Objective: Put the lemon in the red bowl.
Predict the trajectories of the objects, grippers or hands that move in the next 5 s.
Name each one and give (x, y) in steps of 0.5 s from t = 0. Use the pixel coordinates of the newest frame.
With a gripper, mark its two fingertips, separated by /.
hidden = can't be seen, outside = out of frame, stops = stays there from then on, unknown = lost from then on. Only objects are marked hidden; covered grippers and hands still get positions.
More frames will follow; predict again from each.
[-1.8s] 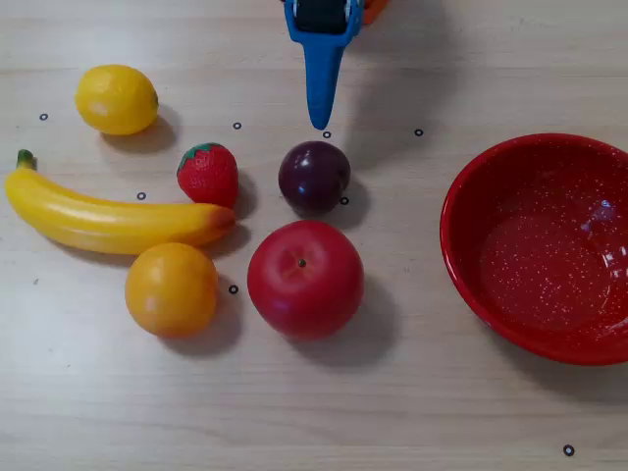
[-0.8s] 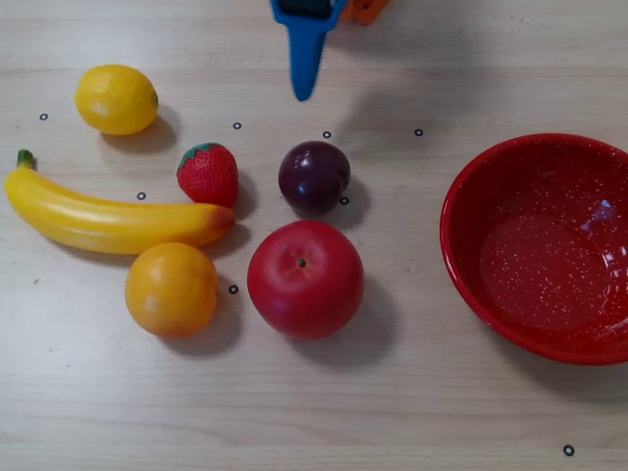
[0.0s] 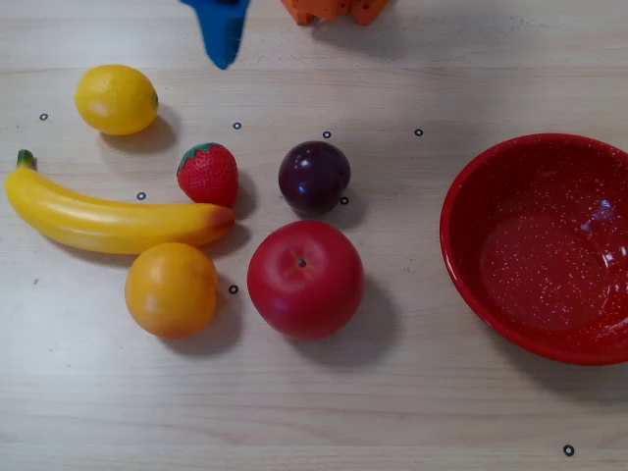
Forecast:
blue gripper: (222, 68)/(231, 61) (165, 59)/(174, 46) (105, 90)/(126, 35) (76, 116)/(116, 34) (77, 128)/(118, 46) (84, 140)/(122, 61) (92, 153)/(128, 73) (102, 159)/(132, 77) (105, 161)/(133, 78) (115, 157)/(135, 77) (125, 153)/(136, 77)

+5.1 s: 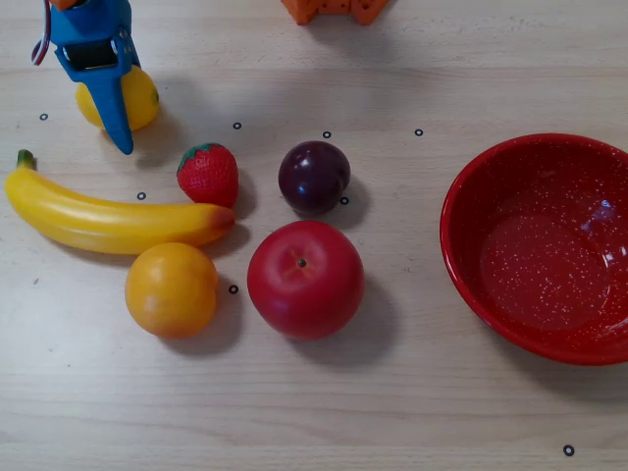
yellow lemon: (118, 97) (116, 91) (115, 94) (239, 122) (363, 150) (483, 184) (550, 215) (560, 233) (586, 255) (595, 240) (603, 243)
blue gripper: (128, 152)/(136, 77) (127, 148)/(132, 70) (118, 141)/(126, 72) (248, 175)/(242, 99) (378, 208)/(358, 127) (515, 240)/(463, 163) (600, 259)/(515, 195) (578, 245)/(514, 195) (520, 194)/(493, 171) (383, 103)/(377, 94) (308, 106)/(311, 99)

